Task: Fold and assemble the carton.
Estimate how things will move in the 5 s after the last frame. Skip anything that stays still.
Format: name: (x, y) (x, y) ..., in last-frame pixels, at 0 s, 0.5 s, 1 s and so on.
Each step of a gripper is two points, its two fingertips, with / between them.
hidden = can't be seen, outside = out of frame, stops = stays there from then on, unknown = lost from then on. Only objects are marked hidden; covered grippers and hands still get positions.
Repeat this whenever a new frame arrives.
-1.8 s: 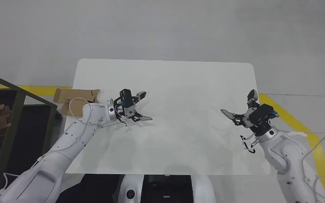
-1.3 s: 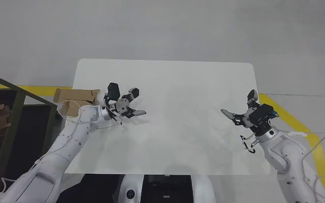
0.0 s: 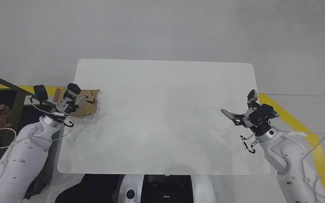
brown cardboard carton: (78, 101) (78, 101) (78, 101) (78, 101) (78, 101) (78, 101) (78, 101) (78, 101) (78, 99) (76, 89) (85, 80)
robot's left gripper: (76, 85)/(87, 98) (64, 81)/(74, 89) (51, 80)/(53, 74) (50, 82)/(49, 74) (36, 83)/(32, 68) (36, 92)/(31, 72) (49, 102)/(47, 81) (58, 107)/(56, 86) (63, 98)/(62, 88) (58, 79)/(58, 79) (69, 63)/(69, 62)

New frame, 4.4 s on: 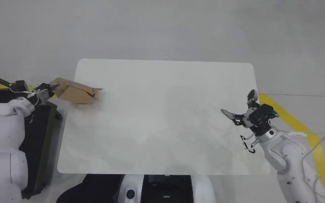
brown cardboard carton: (76, 91) (80, 80) (106, 81) (132, 83) (151, 91) (154, 93) (154, 93) (154, 93) (154, 93) (154, 93) (157, 100)
robot's left gripper: (58, 82)/(58, 82) (64, 65)/(64, 65) (94, 58)/(94, 57) (124, 59)/(124, 59) (148, 65)/(148, 65) (150, 66)/(150, 66) (150, 66)/(150, 66) (150, 66)/(150, 66) (150, 66)/(150, 66) (150, 66)/(150, 66) (154, 70)/(154, 70)
robot's right gripper: (220, 112)/(247, 91) (220, 112)/(247, 91) (220, 112)/(247, 91) (220, 112)/(247, 91) (220, 112)/(247, 91) (220, 112)/(247, 91) (220, 112)/(247, 91) (220, 112)/(247, 91) (220, 112)/(247, 91) (220, 112)/(247, 91) (206, 125)/(222, 100)

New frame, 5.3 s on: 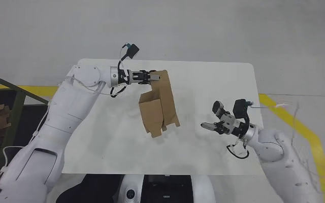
brown cardboard carton: (158, 105) (161, 106) (163, 108) (166, 117) (170, 120) (171, 120) (173, 117) (188, 104) (188, 103) (185, 79) (190, 74)
robot's left gripper: (160, 78)/(160, 78) (165, 80)/(165, 80) (165, 81)/(165, 81) (175, 92)/(175, 92) (182, 94)/(182, 94) (184, 94)/(184, 94) (177, 84)/(179, 84) (162, 75)/(159, 72) (162, 75)/(159, 72) (165, 75)/(162, 69) (169, 74)/(167, 65)
robot's right gripper: (201, 127)/(211, 105) (196, 128)/(201, 107) (195, 128)/(199, 108) (188, 124)/(186, 109) (183, 122)/(178, 112) (177, 116)/(177, 115) (179, 113)/(179, 113) (194, 99)/(194, 99) (194, 99)/(194, 99) (191, 77)/(191, 77) (196, 73)/(195, 73)

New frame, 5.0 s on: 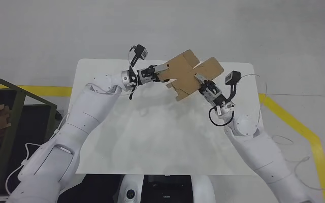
brown cardboard carton: (190, 74) (194, 72) (197, 72) (197, 71) (196, 71) (196, 71) (196, 71) (196, 70) (190, 74) (182, 87) (179, 98)
robot's left gripper: (169, 74)/(167, 65) (170, 70)/(167, 61) (169, 68)/(164, 58) (171, 68)/(169, 58) (172, 69)/(170, 58) (174, 67)/(174, 60) (175, 68)/(176, 65) (176, 66)/(176, 66) (172, 64)/(172, 64) (173, 81)/(173, 81) (171, 95)/(171, 95)
robot's right gripper: (196, 73)/(195, 73) (200, 73)/(200, 73) (201, 73)/(201, 73) (202, 72)/(202, 72) (200, 73)/(200, 73) (200, 72)/(200, 73) (201, 72)/(201, 72) (201, 72)/(201, 72) (217, 68)/(216, 76) (215, 78)/(210, 79) (204, 105)/(195, 97)

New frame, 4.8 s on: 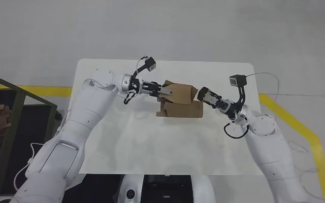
brown cardboard carton: (180, 100) (177, 96) (177, 99) (178, 105) (180, 106) (184, 107) (183, 107) (183, 108) (182, 109) stops
robot's left gripper: (172, 93)/(172, 93) (168, 88)/(168, 88) (168, 92)/(168, 92) (169, 98)/(169, 98) (170, 99)/(170, 99) (170, 99)/(170, 99) (170, 100)/(170, 100) (171, 103)/(171, 102) (168, 103)/(165, 103) (171, 105)/(168, 105) (173, 102)/(169, 101)
robot's right gripper: (205, 97)/(198, 91) (205, 105)/(196, 97) (204, 106)/(192, 99) (198, 106)/(187, 102) (197, 104)/(183, 104) (189, 102)/(180, 102) (182, 104)/(181, 103) (180, 106)/(180, 106) (178, 106)/(178, 106) (176, 106)/(176, 106) (175, 106)/(175, 106)

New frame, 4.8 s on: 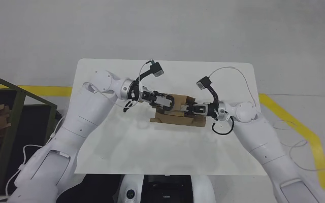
brown cardboard carton: (178, 110) (183, 108) (177, 114) (172, 119) (173, 115) (178, 108) (182, 102) (186, 95) (189, 91) (187, 88) (187, 88)
robot's left gripper: (173, 104)/(170, 104) (167, 97)/(162, 95) (163, 93)/(160, 90) (166, 96)/(162, 94) (163, 84)/(160, 79) (166, 88)/(164, 84) (165, 88)/(163, 85) (169, 95)/(167, 93) (172, 99)/(171, 97) (175, 102)/(174, 99) (176, 101)/(175, 98)
robot's right gripper: (174, 107)/(174, 107) (180, 104)/(180, 104) (174, 115)/(174, 115) (167, 119)/(167, 119) (174, 109)/(173, 109) (176, 101)/(176, 101) (180, 97)/(180, 97) (185, 90)/(185, 90) (187, 86)/(187, 86) (186, 84)/(186, 84) (181, 91)/(181, 91)

